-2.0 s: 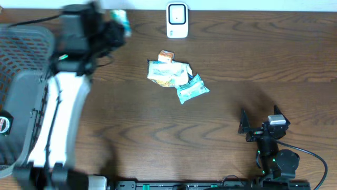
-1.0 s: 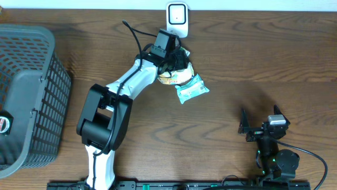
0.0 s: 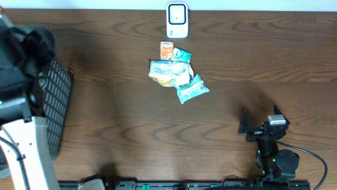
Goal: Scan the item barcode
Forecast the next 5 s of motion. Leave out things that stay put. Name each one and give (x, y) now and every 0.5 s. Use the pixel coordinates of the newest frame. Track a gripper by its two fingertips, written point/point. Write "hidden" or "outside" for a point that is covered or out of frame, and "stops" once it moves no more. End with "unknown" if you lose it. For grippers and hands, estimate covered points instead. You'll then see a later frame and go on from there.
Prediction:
grey plastic basket: (27, 98) (27, 98) (27, 98) (27, 98) (26, 98) (21, 98) (20, 98) stops
robot's left gripper: (11, 55)/(36, 40) outside outside outside outside outside outside outside outside outside outside

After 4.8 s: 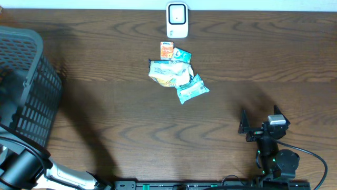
robot's left gripper: outside outside outside outside outside/(0, 114) outside outside outside/(4, 117) outside/(6, 114) outside outside

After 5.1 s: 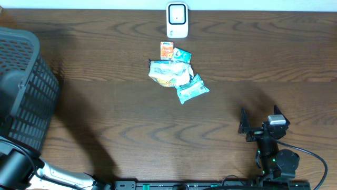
dark green box with round label: hidden hidden hidden hidden hidden hidden (63, 23) (130, 48) (141, 69) (145, 78) (145, 78)
robot's left gripper: outside outside outside/(1, 112) outside outside outside (78, 24)/(88, 20) (129, 61)/(139, 58) (125, 64)/(144, 61) (75, 40)/(102, 32) (75, 47)/(102, 39)

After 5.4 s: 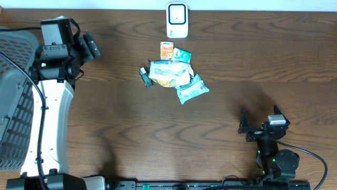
light teal wipes packet: (192, 89) (192, 89) (192, 89) (192, 89) (192, 89) (192, 89) (192, 89) (192, 89) (192, 89) (195, 90) (204, 91)
robot's left gripper: (60, 54)/(88, 45) (53, 56)/(82, 46) stops
robot's right gripper: (243, 109)/(272, 106) (243, 109)/(272, 106) (245, 108)/(274, 106) (249, 103)/(281, 101) (274, 102)/(321, 101) (242, 46)/(279, 23) (200, 53)/(220, 47) (199, 57)/(215, 58) (194, 84)/(202, 89) (191, 88)/(198, 93) (219, 86)/(224, 89)

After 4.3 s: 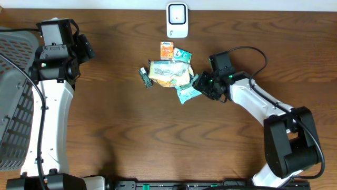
light teal wipes packet: (192, 89) (201, 90) (210, 91) (217, 92) (218, 93) (215, 80) (211, 64) (217, 74) (220, 79) (216, 79) (206, 50)
robot's right gripper: (193, 85)/(200, 90) (198, 92)/(202, 94) (231, 57)/(242, 61) (202, 80)/(219, 82) (210, 97)/(220, 98) (211, 79)/(211, 79) (214, 60)/(214, 60) (225, 82)/(230, 87) (226, 67)/(238, 72) (213, 81)/(216, 83) (211, 57)/(211, 57)

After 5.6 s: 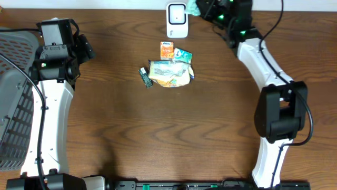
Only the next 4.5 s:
white and yellow snack bag: (171, 73) (171, 73) (171, 73) (171, 73) (171, 73) (171, 73) (171, 73) (167, 73) (161, 72) (161, 72)
light teal wipes packet: (194, 6) (178, 7) (183, 12) (210, 18) (255, 36) (300, 54) (318, 61) stops
dark green box with round label: (145, 78) (145, 78) (145, 78) (145, 78) (145, 78) (145, 78) (145, 78) (141, 80) (135, 84) (135, 84)
robot's right gripper: (197, 2)/(197, 2) (178, 4)/(178, 4) (178, 15)/(178, 15) (224, 15)/(224, 15) (314, 42)/(316, 51) (290, 37)/(295, 52) (207, 57)/(220, 64) (179, 73)/(197, 75) (183, 62)/(196, 69) (164, 70)/(180, 77)

